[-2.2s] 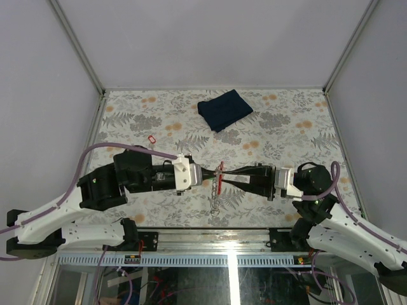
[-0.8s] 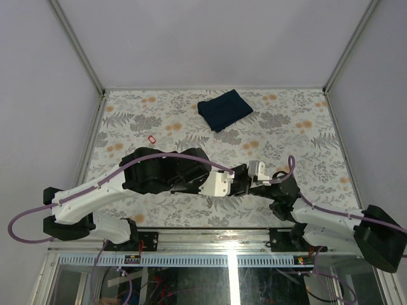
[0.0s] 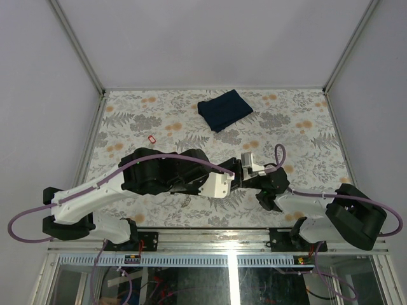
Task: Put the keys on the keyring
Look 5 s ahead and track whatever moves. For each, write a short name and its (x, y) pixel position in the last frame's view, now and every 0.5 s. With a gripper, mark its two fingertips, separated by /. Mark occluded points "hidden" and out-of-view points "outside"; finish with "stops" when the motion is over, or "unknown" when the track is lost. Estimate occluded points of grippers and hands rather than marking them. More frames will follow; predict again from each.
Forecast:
metal keyring with red handle: (196, 187) (194, 183) hidden hidden hidden (211, 184) (212, 187) (212, 187) (208, 187) stops
robot's left gripper: (188, 177)/(188, 178) (188, 177)/(188, 177) (187, 176)/(187, 177) (187, 176)/(187, 177) (191, 169)/(191, 181) (195, 168)/(198, 179) (214, 170)/(216, 176) (216, 174)/(216, 175) (207, 171)/(208, 172) (204, 179)/(204, 180) (198, 180)/(198, 181)
robot's right gripper: (198, 181)/(198, 172) (194, 178)/(194, 172) (193, 178)/(193, 175) (192, 177)/(192, 177) (198, 173)/(198, 173) (212, 168)/(212, 168) (216, 170)/(216, 170) (218, 173)/(218, 173) (225, 175)/(226, 168) (221, 174)/(223, 166) (211, 181)/(213, 169)

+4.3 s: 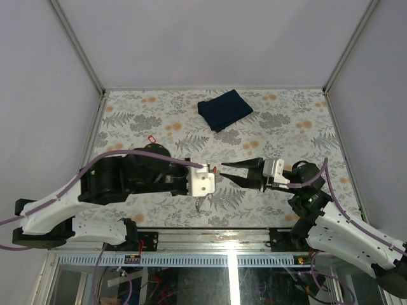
metal keyring with red handle: (206, 187) (206, 188) (205, 189) (205, 190) (204, 189) (203, 189) (209, 188) (214, 184) (215, 181) (217, 180) (219, 179)
key with green tag: hidden hidden hidden hidden hidden hidden (206, 184) (210, 181) (213, 177) stops
robot's left gripper: (206, 175)/(206, 176) (199, 181)/(199, 181) (197, 179)/(197, 180) (198, 179)/(198, 179) (197, 178)/(197, 179) (195, 171)/(196, 178) (197, 171)/(198, 178) (211, 173)/(213, 180) (212, 171)/(214, 179) (214, 174)/(217, 182) (218, 176)/(218, 177)
robot's right gripper: (220, 172)/(222, 163) (216, 180)/(218, 171) (206, 184)/(206, 173) (200, 183)/(200, 177) (199, 180)/(199, 180) (203, 177)/(203, 177) (212, 179)/(212, 179) (217, 173)/(217, 173) (220, 169)/(220, 169) stops

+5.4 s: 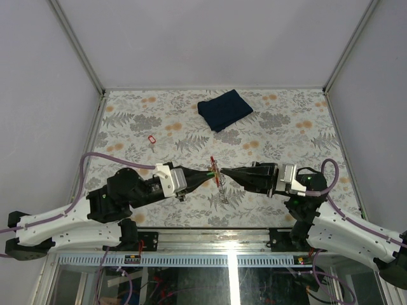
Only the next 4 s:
metal keyring with red handle: (219, 179) (219, 182) (220, 180) (220, 179) (222, 173) (237, 177) (238, 184) stops
key with green tag: (212, 173) (214, 174) (215, 174) (215, 174) (217, 168) hidden hidden hidden (226, 174)
robot's left gripper: (215, 174)/(216, 175) (217, 175)/(218, 176) (217, 176)/(217, 177) (217, 174)/(218, 175) (207, 165)/(215, 186) (180, 147)/(199, 157) (175, 145)/(196, 150) (169, 146)/(191, 149) (153, 147)/(174, 143)
robot's right gripper: (222, 169)/(222, 169) (222, 170)/(222, 170) (223, 171)/(223, 171) (221, 171)/(221, 171) (223, 160)/(223, 160) (244, 158)/(244, 158) (241, 171)/(241, 171) (234, 165)/(234, 165) (225, 158)/(235, 151)

